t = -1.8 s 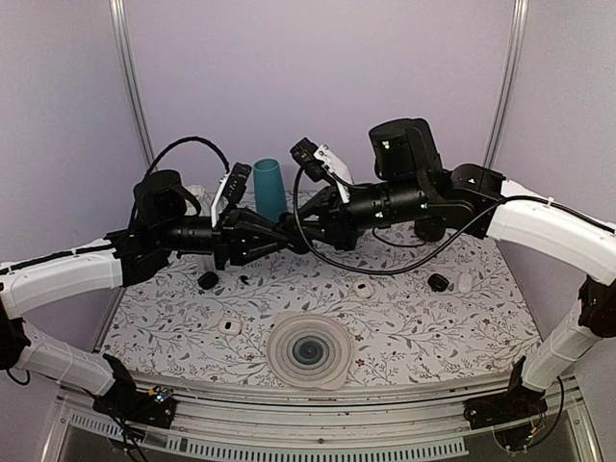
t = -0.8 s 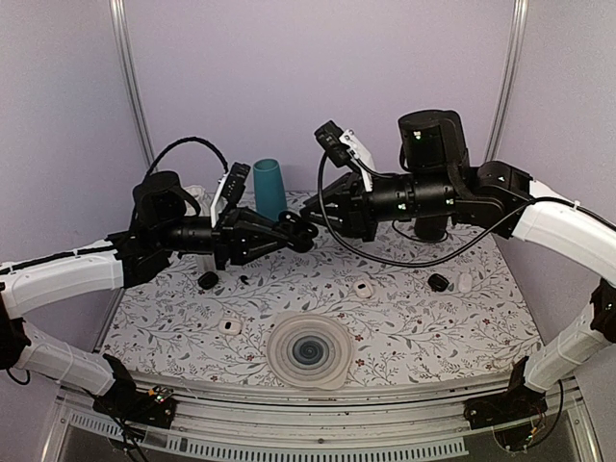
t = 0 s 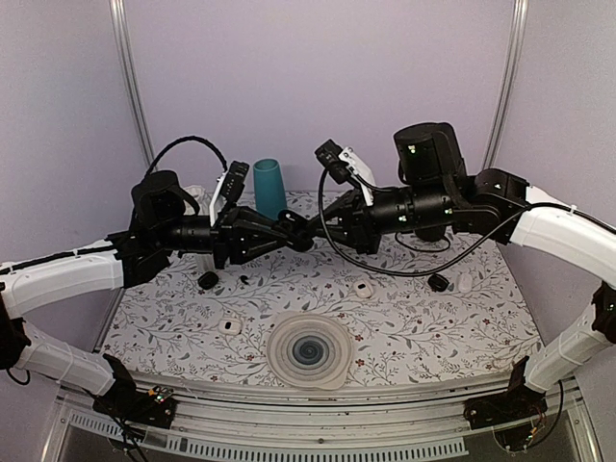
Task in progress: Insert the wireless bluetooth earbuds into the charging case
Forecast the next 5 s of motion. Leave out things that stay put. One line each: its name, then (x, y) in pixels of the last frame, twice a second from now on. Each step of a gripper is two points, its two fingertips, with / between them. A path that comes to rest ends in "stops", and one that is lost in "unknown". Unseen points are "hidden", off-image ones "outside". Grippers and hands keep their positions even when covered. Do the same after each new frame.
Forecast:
robot's left gripper: (287, 233)/(285, 239) (286, 232)/(285, 238) (285, 230)/(284, 237) (284, 228)/(283, 234) (284, 228)/(283, 234) (285, 226)/(284, 232) (286, 228)/(285, 233) (284, 228)/(282, 235) (285, 224)/(283, 230) (285, 223)/(284, 229) (286, 219)/(284, 223)
robot's right gripper: (309, 228)/(311, 226) (306, 231)/(307, 230) (304, 234)/(305, 233) (303, 232)/(304, 231) (303, 232)/(304, 231) (301, 235)/(305, 229) (315, 217)/(325, 203) (310, 227)/(318, 212) (305, 226)/(299, 215) (300, 220)/(308, 209) (299, 225)/(303, 218)

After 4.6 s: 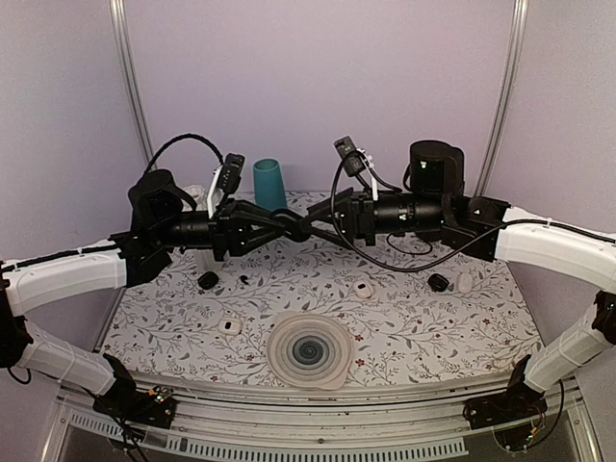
black oval earbud charging case: (292, 225) (291, 222) (290, 219) (318, 232) (353, 250) (373, 265) (380, 278) (382, 281) stops
robot's left gripper: (285, 222)/(284, 228) (286, 218)/(285, 222) (286, 215)/(284, 220) (279, 207)/(281, 224) (271, 201)/(278, 220) (271, 203)/(279, 221) (267, 202)/(275, 220) (266, 201)/(275, 219) (263, 198)/(272, 215) stops
robot's right gripper: (301, 224)/(309, 213) (297, 225)/(299, 220) (295, 223)/(297, 220) (307, 235)/(309, 233) (356, 250)/(360, 250) (378, 264)/(383, 265) (382, 279)/(387, 281) (381, 280)/(388, 283) (377, 277)/(394, 284) (378, 267)/(403, 276) (377, 250)/(405, 255)

